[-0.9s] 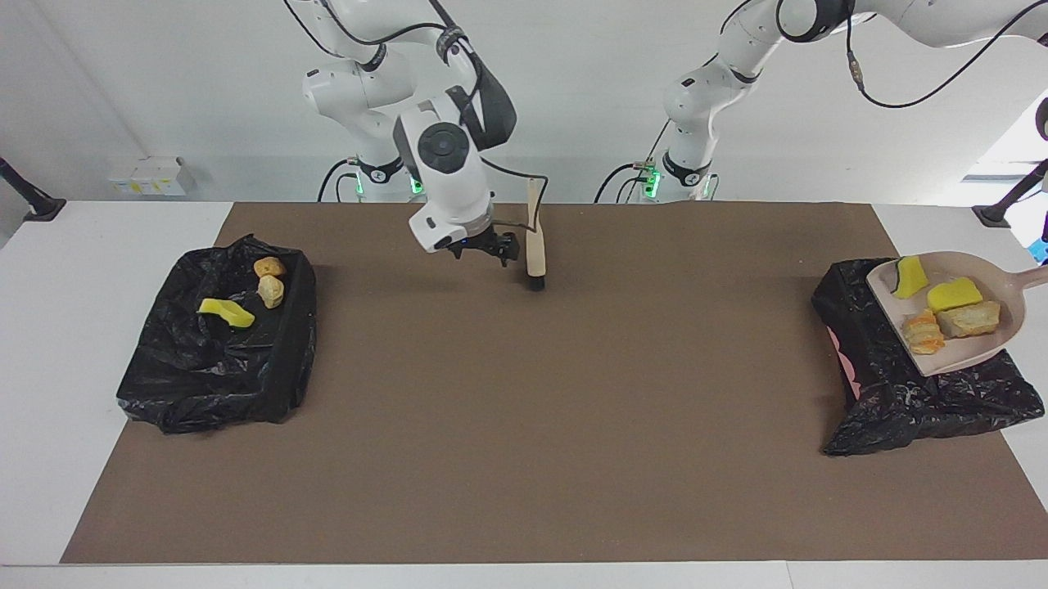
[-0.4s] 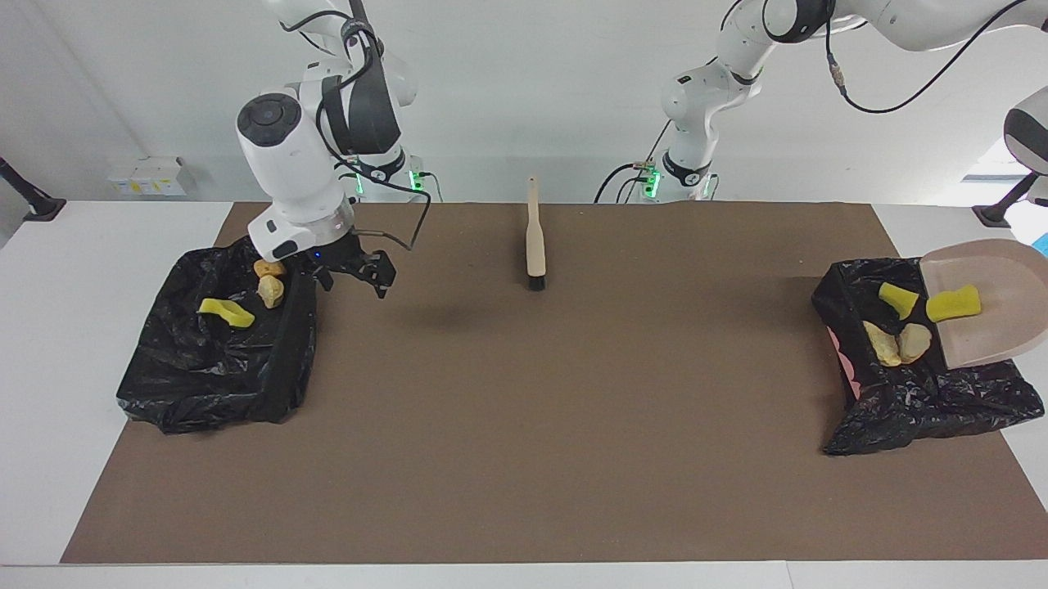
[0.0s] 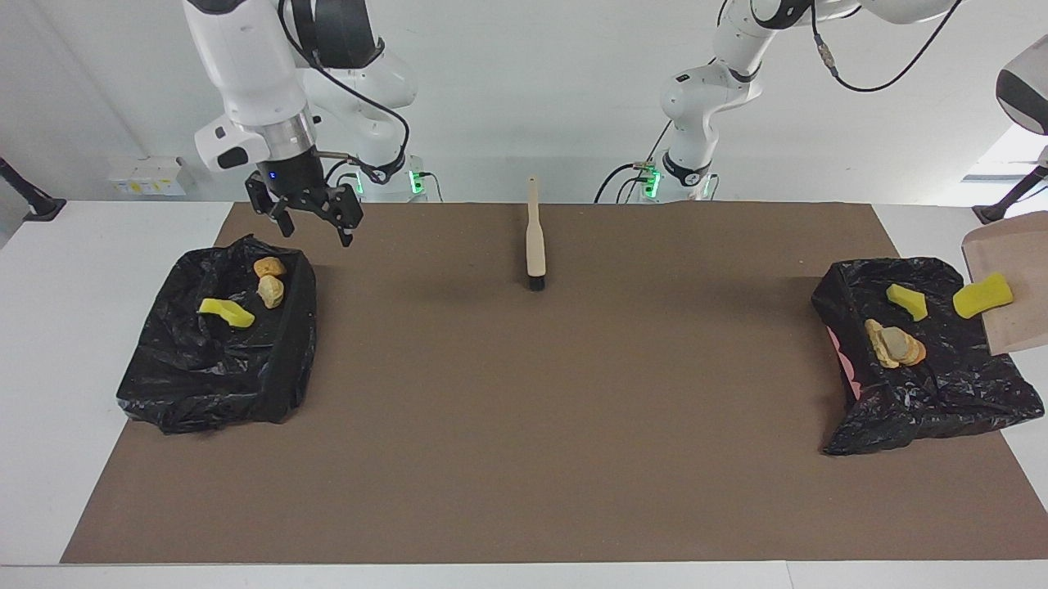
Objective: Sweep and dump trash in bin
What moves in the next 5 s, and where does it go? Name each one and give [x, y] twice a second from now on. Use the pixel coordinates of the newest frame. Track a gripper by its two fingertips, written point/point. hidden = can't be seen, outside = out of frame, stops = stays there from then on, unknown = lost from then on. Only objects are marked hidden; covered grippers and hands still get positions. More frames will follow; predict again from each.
beige dustpan: [1038, 281] [1014, 284] [988, 300] [902, 325] [765, 332] [661, 333] [617, 355] [599, 371] [576, 377] [567, 376] [567, 376]
large yellow sponge piece: [982, 294] [951, 319] hidden hidden [951, 326] stops
robot's left gripper: outside outside outside [1015, 266]/[1030, 280] [821, 263]/[836, 275] [706, 258]/[721, 267] [653, 284]/[668, 291] [609, 291]/[625, 294] [574, 311]/[589, 312] [559, 314]/[580, 315] [582, 325]/[627, 323]
robot's right gripper: [291, 232]/[345, 241] [265, 196]/[322, 208] [248, 196]/[304, 210] [244, 197]/[302, 209] [247, 196]/[304, 208] [256, 199]/[314, 206] [259, 198]/[317, 205] [259, 198]/[317, 205] [258, 198]/[316, 205] [244, 198]/[301, 206] [247, 198]/[305, 206]

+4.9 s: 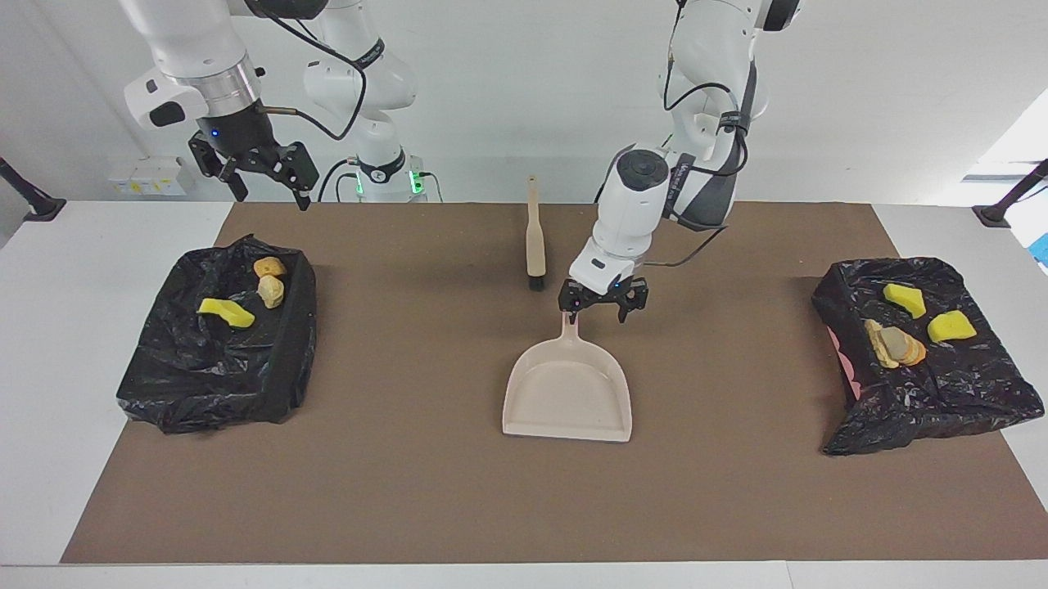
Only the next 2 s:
robot's left gripper: [574, 322]/[619, 320] [636, 338]/[683, 334] [740, 317]/[794, 317] [808, 273]/[862, 270] [808, 228]/[863, 226]

